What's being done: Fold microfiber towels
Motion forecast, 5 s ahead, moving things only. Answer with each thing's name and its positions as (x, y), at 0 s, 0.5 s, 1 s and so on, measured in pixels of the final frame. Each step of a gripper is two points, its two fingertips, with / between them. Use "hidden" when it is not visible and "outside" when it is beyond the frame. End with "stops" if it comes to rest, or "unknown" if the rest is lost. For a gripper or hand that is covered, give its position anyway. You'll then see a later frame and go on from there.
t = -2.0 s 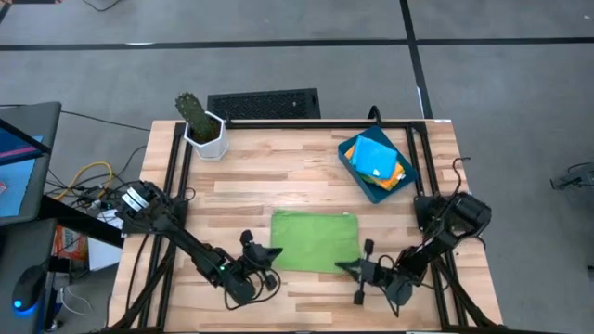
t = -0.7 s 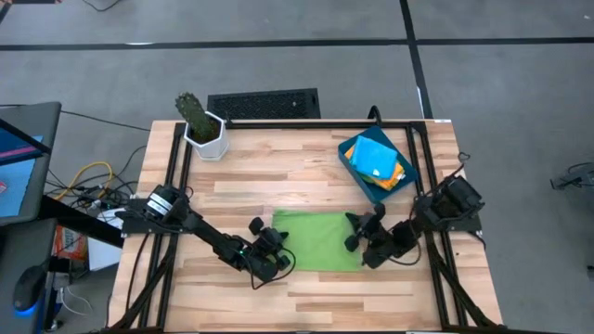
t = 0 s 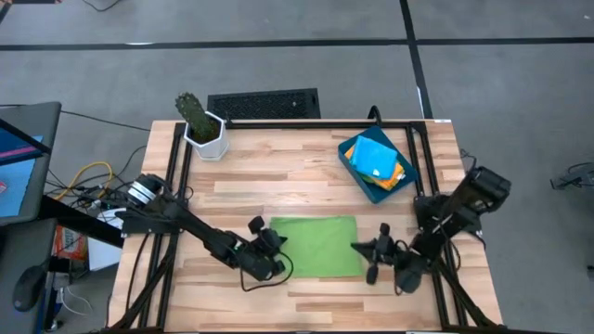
green microfiber towel: (314, 247) (314, 247) (314, 247) (310, 246) (306, 246) (303, 245) (303, 245) (303, 245) (303, 245) (303, 246) (298, 252)
robot's left gripper: (287, 239)/(287, 240) (288, 260)/(289, 261) (277, 267)/(277, 268) (264, 258)/(264, 258) (260, 255)/(260, 256) (291, 265)/(292, 265) (310, 269)/(310, 270) (307, 270)/(307, 270) (304, 270)/(305, 271) (304, 270)/(304, 271) (305, 279)/(305, 279)
robot's right gripper: (350, 243)/(351, 243) (348, 272)/(348, 271) (346, 277)/(346, 276) (349, 277)/(349, 275) (341, 288)/(341, 280) (339, 287)/(339, 279) (338, 282)/(338, 276) (337, 288)/(337, 280) (340, 285)/(340, 277) (339, 282)/(339, 281) (334, 281)/(334, 280)

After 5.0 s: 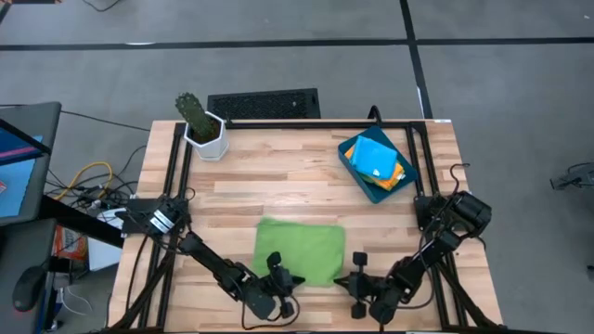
green microfiber towel: (298, 252) (298, 252) (298, 253) (296, 252) (294, 250) (292, 249) (290, 248) (288, 248) (285, 248) stops
robot's left gripper: (305, 279)/(305, 279) (312, 279)/(312, 280) (317, 283)/(318, 284) (316, 290)/(316, 290) (300, 288)/(300, 288) (284, 278)/(284, 278) (283, 274)/(283, 274) (285, 270)/(285, 270) (283, 268)/(283, 268) (279, 269)/(279, 269) (280, 284)/(280, 284)
robot's right gripper: (334, 281)/(334, 280) (334, 281)/(334, 280) (333, 285)/(334, 285) (315, 280)/(315, 279) (311, 282)/(310, 281) (305, 281)/(305, 280) (297, 282)/(297, 281) (292, 282)/(291, 281) (282, 285)/(281, 283) (280, 282)/(280, 281) (280, 277)/(279, 275)

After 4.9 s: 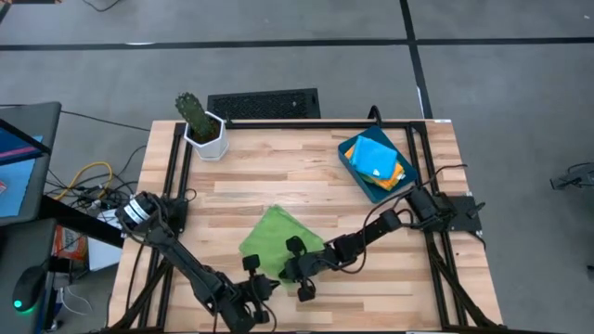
robot's left gripper: (280, 281)/(280, 281) (282, 286)/(282, 287) (286, 283)/(286, 283) (285, 287)/(285, 288) (284, 287)/(284, 287) (283, 287)/(283, 288) (283, 288)/(283, 288) (282, 289)/(282, 289) (282, 289)/(282, 290) (282, 290)/(282, 290) (279, 294)/(279, 294)
robot's right gripper: (279, 277)/(279, 275) (280, 279)/(280, 275) (280, 279)/(279, 276) (280, 279)/(279, 275) (283, 274)/(281, 265) (324, 273)/(322, 265) (325, 267)/(324, 261) (323, 262)/(323, 262) (315, 249)/(315, 248) (310, 235)/(310, 233) (301, 230)/(300, 223)

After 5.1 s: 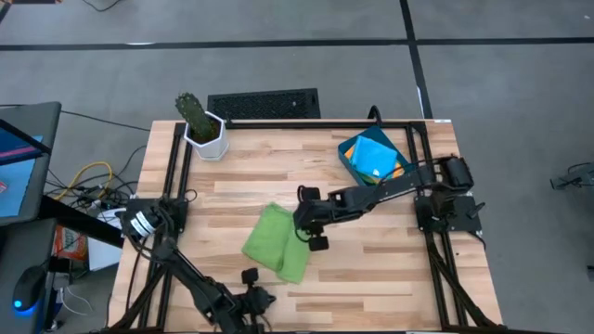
robot's left gripper: (277, 296)/(277, 296) (285, 275)/(285, 275) (281, 262)/(281, 262) (265, 250)/(265, 251) (267, 257)/(267, 257) (269, 261)/(269, 261) (268, 264)/(268, 265) (269, 265)/(269, 265) (268, 247)/(268, 247) (266, 237)/(266, 237) (267, 238)/(267, 239)
robot's right gripper: (301, 228)/(300, 220) (299, 234)/(299, 228) (293, 230)/(293, 226) (295, 227)/(295, 223) (290, 242)/(290, 238) (283, 269)/(283, 265) (280, 266)/(280, 262) (286, 251)/(287, 247) (286, 253)/(286, 250) (287, 240)/(287, 239) (285, 249)/(286, 240)

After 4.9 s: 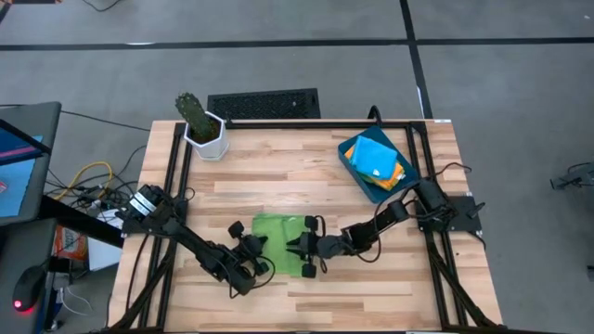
robot's right gripper: (286, 249)/(286, 243) (286, 235)/(287, 226) (288, 232)/(289, 228) (291, 237)/(291, 232) (290, 240)/(291, 234) (296, 254)/(296, 250) (286, 233)/(285, 224) (283, 229)/(280, 219) (281, 228)/(278, 219) (282, 229)/(280, 221) (281, 226)/(281, 226)

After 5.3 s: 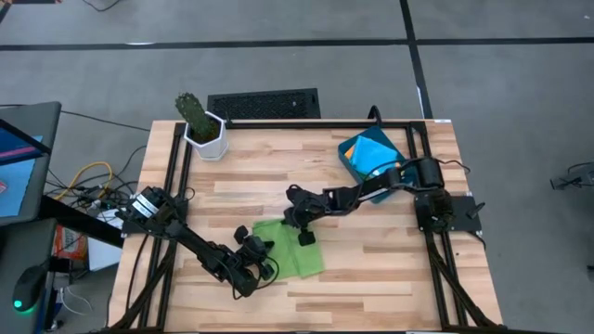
robot's left gripper: (272, 244)/(272, 244) (272, 244)/(272, 245) (272, 245)/(272, 245) (272, 245)/(272, 245) (273, 245)/(273, 245) (274, 246)/(274, 247) (274, 247)/(274, 247) (272, 253)/(272, 253) (274, 283)/(274, 283) (258, 268)/(258, 268) (262, 271)/(262, 271)
robot's right gripper: (282, 223)/(282, 223) (283, 219)/(283, 218) (283, 218)/(283, 216) (283, 212)/(282, 204) (319, 244)/(320, 239) (299, 257)/(299, 254) (291, 259)/(291, 258) (295, 271)/(294, 270) (289, 268)/(289, 267) (283, 268)/(283, 267) (275, 265)/(275, 264)

